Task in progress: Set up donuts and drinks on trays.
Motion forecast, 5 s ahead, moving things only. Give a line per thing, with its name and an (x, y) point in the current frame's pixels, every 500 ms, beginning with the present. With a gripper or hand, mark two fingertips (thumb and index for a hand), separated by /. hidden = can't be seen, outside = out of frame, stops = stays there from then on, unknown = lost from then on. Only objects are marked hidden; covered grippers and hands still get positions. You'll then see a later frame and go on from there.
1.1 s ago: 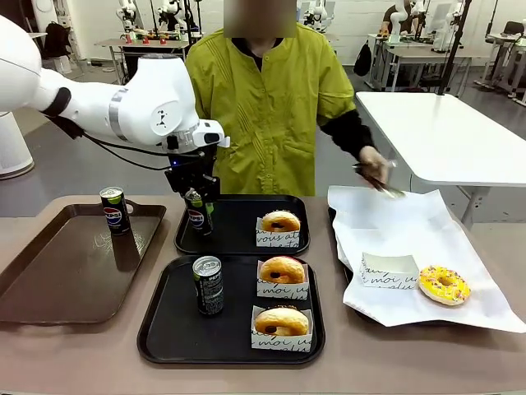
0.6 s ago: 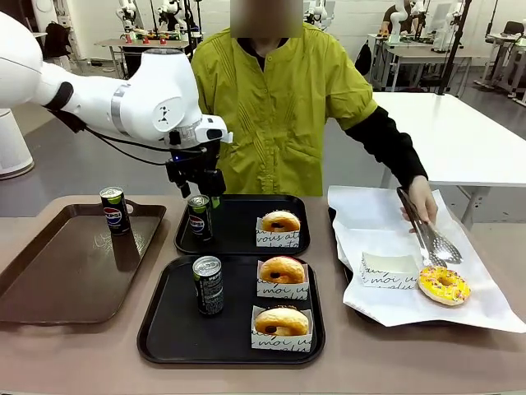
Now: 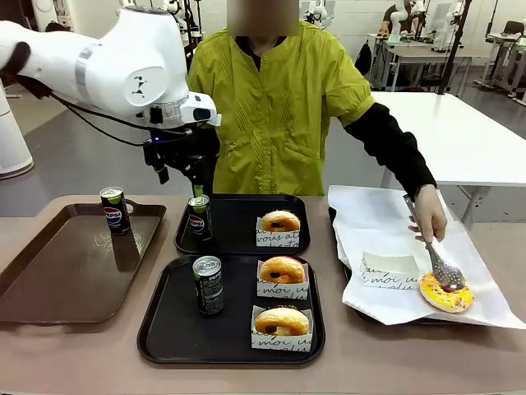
yellow sprinkled donut: (446, 292) (441, 290) (409, 277) (426, 266) (413, 191) (402, 164) (398, 158) (385, 147) (328, 121) (254, 138) (254, 169)
metal tongs: (432, 244) (434, 244) (414, 241) (424, 234) (391, 183) (371, 165) (366, 161) (360, 155) (333, 138) (297, 139) (303, 140)
white paper box with script: (390, 272) (389, 271) (376, 261) (376, 261) (376, 261) (376, 261) (381, 244) (367, 214) (279, 158) (250, 165) (254, 178)
hand on the left: outside outside outside outside (260, 162)/(261, 170) (329, 193)/(335, 204) (358, 211)/(366, 221) (350, 207)/(357, 216) (263, 152)/(265, 161) (233, 152)/(236, 163) (238, 166)/(242, 176)
hand on the right: (429, 239)/(441, 239) (422, 239)/(437, 239) (405, 232)/(422, 235) (413, 225)/(430, 227) (391, 179)/(389, 189) (374, 160)/(370, 172) (369, 155)/(365, 168) (363, 149)/(360, 162) (336, 138)/(338, 147) (300, 140)/(300, 148) (306, 139)/(304, 149)
robot's left gripper: (198, 196)/(168, 183) (174, 208)/(141, 193) (176, 209)/(142, 195) (176, 206)/(141, 194) (103, 182)/(62, 188) (65, 191)/(27, 207) (65, 192)/(28, 207) (62, 172)/(34, 201) outside/(2, 155) outside outside

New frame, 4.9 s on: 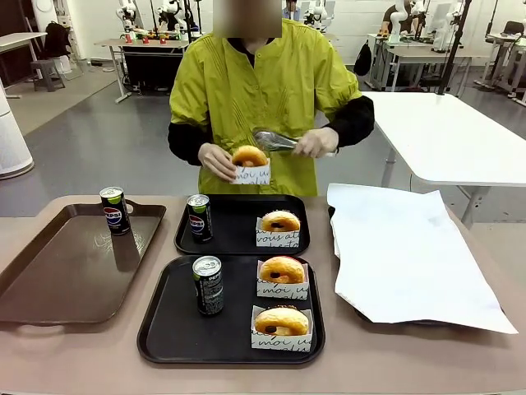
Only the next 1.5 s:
yellow sprinkled donut: (249, 162) (274, 198) (279, 205) (279, 205)
metal tongs: (293, 144) (345, 126) (343, 124) (332, 126)
white paper box with script: (249, 171) (274, 203) (279, 210) (279, 210)
hand on the left: (233, 159)/(237, 169) (258, 192)/(261, 203) (216, 191)/(214, 199) outside
hand on the right: (298, 142)/(295, 152) (341, 126)/(340, 137) (339, 127)/(339, 139) (328, 130)/(328, 143)

